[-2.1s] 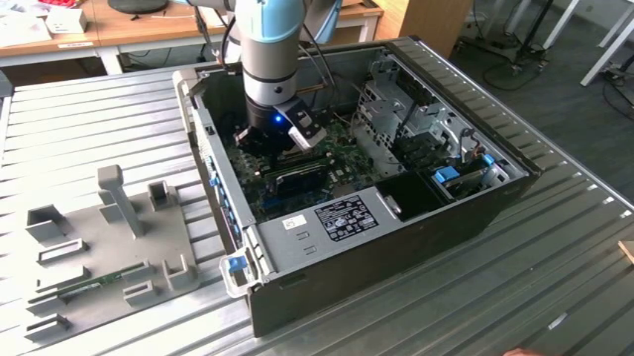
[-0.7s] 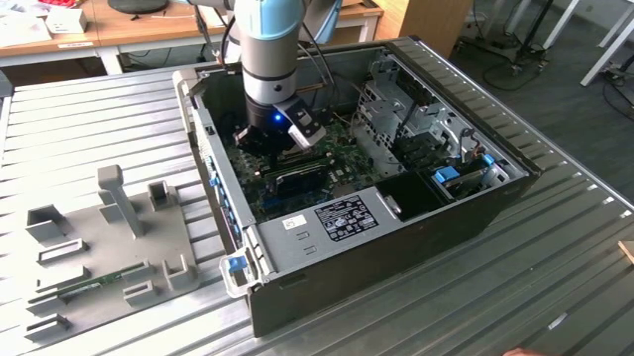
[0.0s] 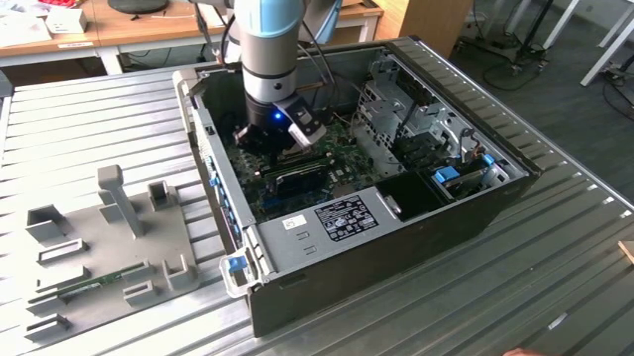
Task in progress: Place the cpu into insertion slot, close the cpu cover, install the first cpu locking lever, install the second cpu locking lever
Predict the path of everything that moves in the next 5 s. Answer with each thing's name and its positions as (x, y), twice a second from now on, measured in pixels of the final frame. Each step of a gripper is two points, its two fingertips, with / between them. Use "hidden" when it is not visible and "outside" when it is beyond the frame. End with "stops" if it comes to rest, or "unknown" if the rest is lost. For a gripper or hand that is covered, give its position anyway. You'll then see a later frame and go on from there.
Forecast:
gripper: (275, 161)/(275, 161) (275, 160)/(275, 160) (275, 157)/(275, 157) (275, 156)/(275, 156) (278, 155)/(278, 155) (285, 153)/(285, 153) (293, 151)/(293, 151) (295, 148)/(295, 148) (294, 145)/(294, 145) (293, 142)/(293, 142) (292, 139)/(292, 139)

